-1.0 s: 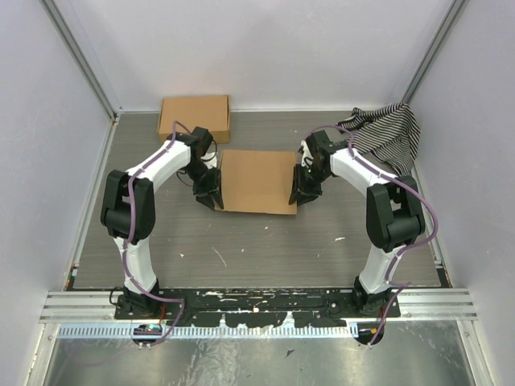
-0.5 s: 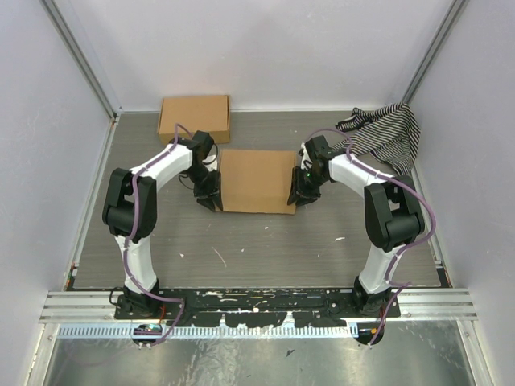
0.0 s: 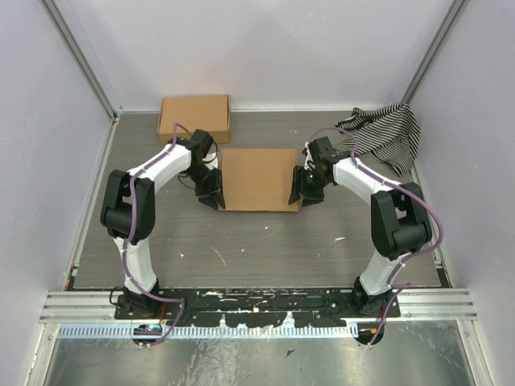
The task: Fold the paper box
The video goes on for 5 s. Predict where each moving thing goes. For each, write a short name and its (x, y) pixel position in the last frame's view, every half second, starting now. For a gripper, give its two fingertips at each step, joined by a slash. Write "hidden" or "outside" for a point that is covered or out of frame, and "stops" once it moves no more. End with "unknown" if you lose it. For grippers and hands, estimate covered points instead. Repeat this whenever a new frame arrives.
brown cardboard box: (259, 180) (259, 180) (258, 179) (258, 179) (260, 179) (257, 178) (254, 178) (251, 182) (248, 182) stops
robot's left gripper: (218, 209)/(224, 207) (220, 207)/(228, 204) (211, 203)/(222, 201) (215, 200)/(224, 197) (219, 199)/(226, 197) (219, 201)/(224, 199) (214, 197)/(218, 196) (211, 205)/(216, 204) (206, 206)/(211, 206) stops
robot's right gripper: (290, 203)/(302, 205) (292, 199)/(306, 201) (290, 201)/(307, 203) (287, 198)/(304, 200) (285, 200)/(300, 201) (288, 201)/(299, 202) (287, 197)/(294, 198) (284, 199)/(292, 201) (281, 199)/(289, 201) (279, 202)/(287, 204) (278, 204)/(287, 206)

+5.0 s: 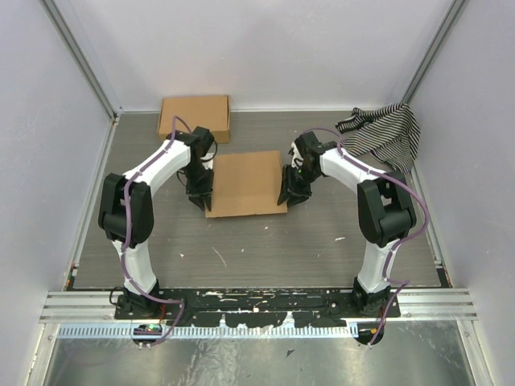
brown cardboard box: (247, 184) (246, 183) (245, 183) (245, 183) (245, 183) (245, 183) (245, 183) (251, 184) (256, 183) (260, 181) (261, 177)
robot's left gripper: (204, 209)/(209, 209) (199, 210)/(201, 210) (236, 140)/(243, 139) (256, 166)/(261, 165) (281, 187)/(285, 186) (248, 167)/(254, 165) (237, 168)/(243, 166) (241, 170)/(247, 167) (253, 174)/(258, 173) (255, 175)/(260, 174) (251, 173)/(256, 171)
robot's right gripper: (278, 204)/(287, 206) (284, 206)/(293, 208) (291, 199)/(291, 199) (285, 204)/(285, 204) (285, 197)/(285, 197) (267, 197)/(267, 197) (225, 199)/(225, 199) (224, 216)/(224, 216) (231, 207)/(231, 207) (241, 204)/(241, 204) (259, 197)/(259, 197)

